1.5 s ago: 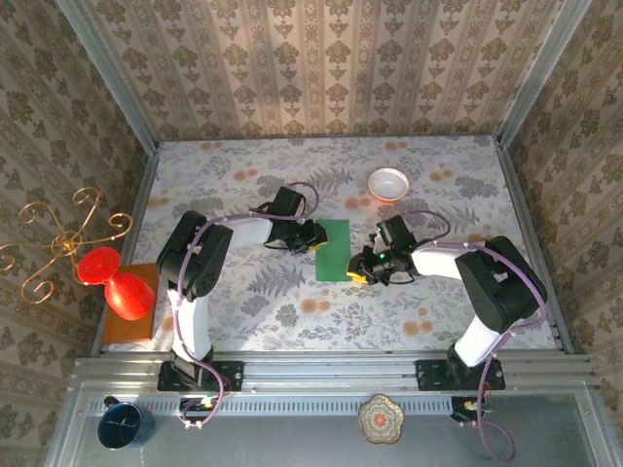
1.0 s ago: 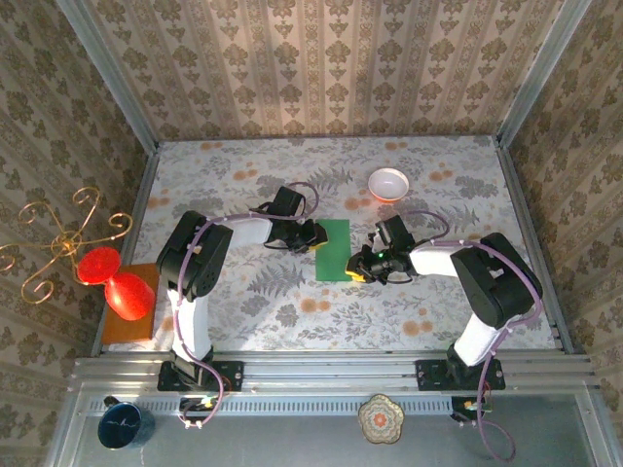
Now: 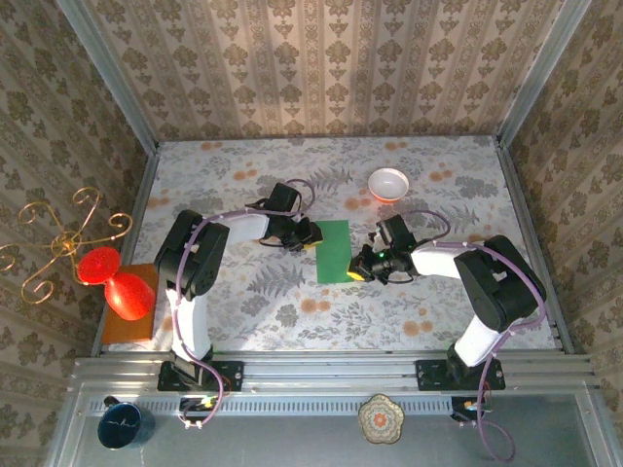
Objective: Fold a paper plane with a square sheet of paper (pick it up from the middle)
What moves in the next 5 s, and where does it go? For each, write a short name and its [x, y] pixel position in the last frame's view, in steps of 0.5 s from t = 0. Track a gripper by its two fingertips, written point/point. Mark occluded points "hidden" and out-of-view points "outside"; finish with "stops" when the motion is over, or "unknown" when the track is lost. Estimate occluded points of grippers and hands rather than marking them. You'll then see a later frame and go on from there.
robot's right gripper: [349, 271]/[350, 272] [350, 273]/[351, 274] [347, 271]/[347, 271] [333, 256]/[333, 257] stops

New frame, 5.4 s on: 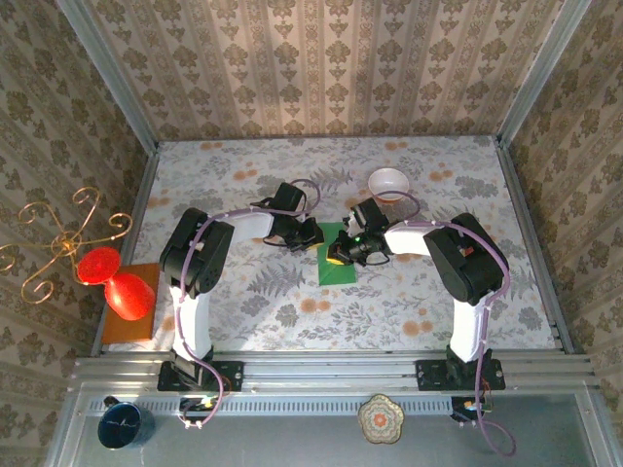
robot's left gripper: [320, 244]/[323, 243] [320, 244]/[323, 243] [320, 244]/[323, 243] [310, 230]/[316, 227] [299, 237]/[306, 234] [314, 248]/[314, 247] [321, 254]/[322, 254] stops
robot's right gripper: [328, 257]/[329, 258] [328, 258]/[329, 259] [328, 258]/[330, 259] [323, 254]/[330, 258] [322, 253]/[330, 258] [329, 258]/[331, 259] [330, 258]/[331, 259] [331, 256]/[333, 257] [342, 254]/[348, 256] [347, 248]/[354, 250] [337, 247]/[341, 249]

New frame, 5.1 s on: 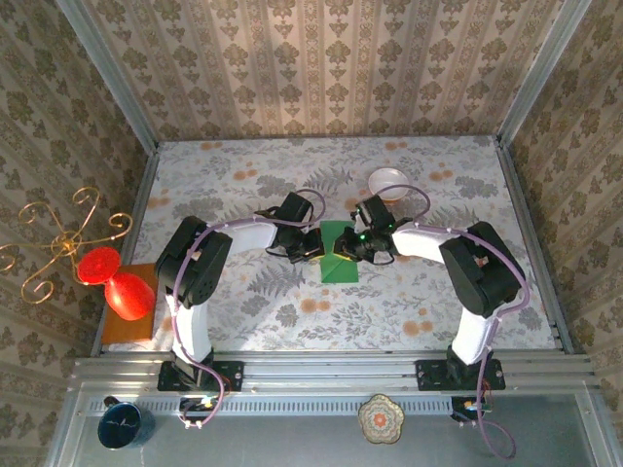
robot's left gripper: [322, 255]/[322, 255] [323, 254]/[323, 254] [328, 249]/[328, 249] [336, 270]/[336, 270] [333, 273]/[334, 273] [329, 273]/[330, 273] stops
robot's right gripper: [336, 250]/[339, 252] [339, 253]/[342, 254] [341, 254]/[344, 255] [341, 254]/[344, 255] [341, 254]/[344, 255] [341, 254]/[344, 255] [341, 254]/[344, 255] [341, 249]/[344, 251] [336, 264]/[337, 264] stops

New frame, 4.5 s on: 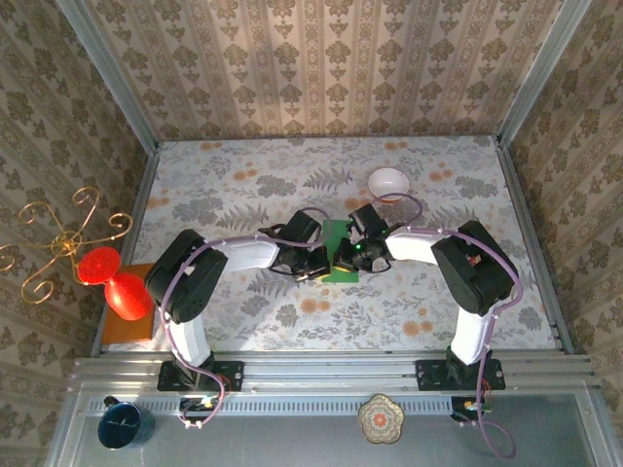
robot's right gripper: [336, 264]/[338, 265] [336, 264]/[338, 264] [336, 263]/[337, 264] [336, 262]/[338, 263] [337, 262]/[338, 262] [348, 249]/[350, 250] [359, 240]/[360, 241] [336, 256]/[337, 256] [335, 264]/[335, 264] [355, 246]/[355, 246] [349, 244]/[349, 245]

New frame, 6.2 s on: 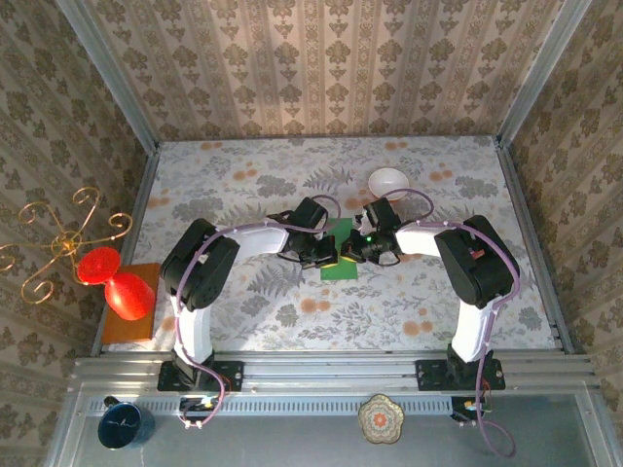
green folded paper sheet: [337, 249] [337, 249] [337, 249] [336, 249] [336, 249] [336, 249] [337, 249] [337, 249] [336, 246] [331, 232] [326, 216]
robot's left gripper: [335, 263]/[335, 263] [330, 273]/[331, 273] [318, 285]/[319, 285] [328, 250]/[331, 250] [322, 252]/[324, 251] [320, 254]/[323, 253] [321, 254]/[323, 253] [321, 254]/[323, 253] [321, 253]/[323, 252] [299, 237]/[316, 227] [305, 229]/[321, 213]
robot's right gripper: [342, 254]/[343, 255] [342, 255]/[343, 255] [342, 254]/[343, 254] [350, 243]/[360, 249] [350, 247]/[358, 253] [346, 249]/[353, 255] [344, 251]/[350, 255] [340, 248]/[345, 252] [338, 249]/[341, 250] [336, 229]/[337, 230] [331, 208]/[331, 209]

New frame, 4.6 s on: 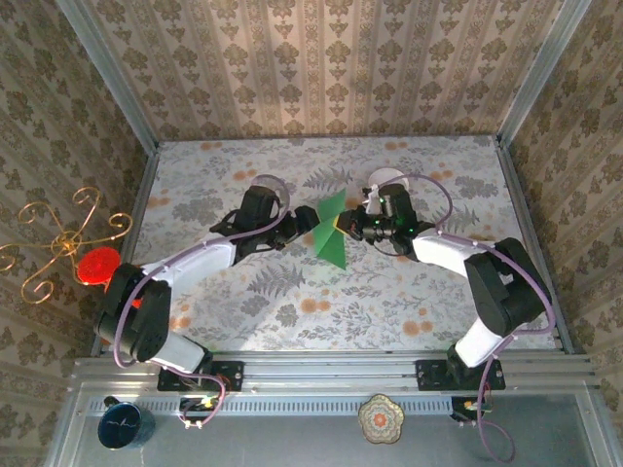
green folded paper sheet: [330, 230] [325, 212] [326, 206] [327, 212] [319, 219] [289, 224] [285, 238] [291, 246] [298, 248] [307, 247] [315, 245]
robot's left gripper: [298, 233]/[317, 221] [310, 228]/[325, 212] [319, 222]/[326, 213] [321, 218]/[324, 214] [313, 231]/[314, 230] [281, 224]/[282, 224] [281, 239]/[282, 240] [296, 258]/[312, 260] [254, 260]/[280, 251] [247, 261]/[276, 248] [257, 264]/[285, 251]
robot's right gripper: [335, 222]/[336, 222] [330, 206]/[331, 207] [333, 201]/[333, 202] [337, 205]/[339, 210] [352, 213]/[359, 222] [360, 221]/[372, 230] [366, 219]/[378, 228] [371, 225]/[383, 234] [313, 247]/[323, 249] [298, 260]/[307, 261] [324, 259]/[332, 259]

